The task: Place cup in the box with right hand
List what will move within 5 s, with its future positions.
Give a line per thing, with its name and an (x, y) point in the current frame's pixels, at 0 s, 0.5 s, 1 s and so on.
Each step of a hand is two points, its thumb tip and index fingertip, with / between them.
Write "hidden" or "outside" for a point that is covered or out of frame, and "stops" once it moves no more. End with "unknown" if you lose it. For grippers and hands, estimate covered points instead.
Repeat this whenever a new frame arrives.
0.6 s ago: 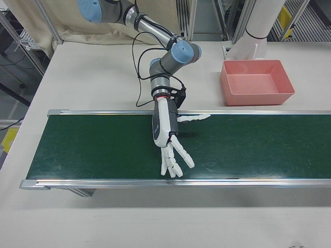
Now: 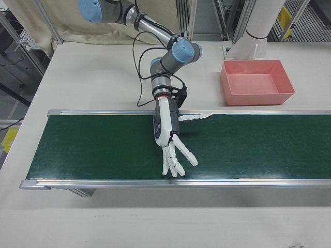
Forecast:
blue plastic cup: hidden hidden hidden hidden hidden hidden hidden hidden hidden (322, 136) (305, 136)

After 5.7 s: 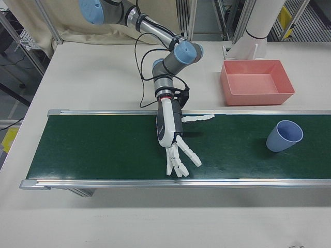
blue plastic cup: (284, 136) (264, 136) (244, 136) (224, 135) (207, 136) (198, 128) (203, 109) (223, 81) (275, 35) (279, 45) (277, 49)
white robot hand: (214, 116)/(200, 165) (214, 116)/(201, 164) (215, 115)/(202, 164) (215, 115)/(203, 163) (215, 117)/(202, 164) (216, 112)/(204, 155) (222, 97)/(213, 132) (237, 71)/(236, 100) (275, 21)/(292, 48) (280, 33)/(291, 54) (278, 37)/(295, 59)

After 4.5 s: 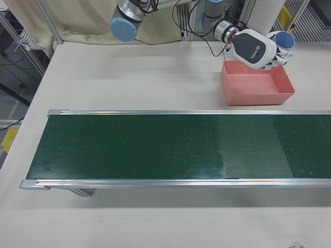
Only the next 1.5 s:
blue plastic cup: (279, 45) (277, 49) (265, 71) (256, 90)
white robot hand: (280, 33)/(291, 54) (278, 37)/(295, 59) (276, 33)/(298, 61) (275, 28)/(299, 61)

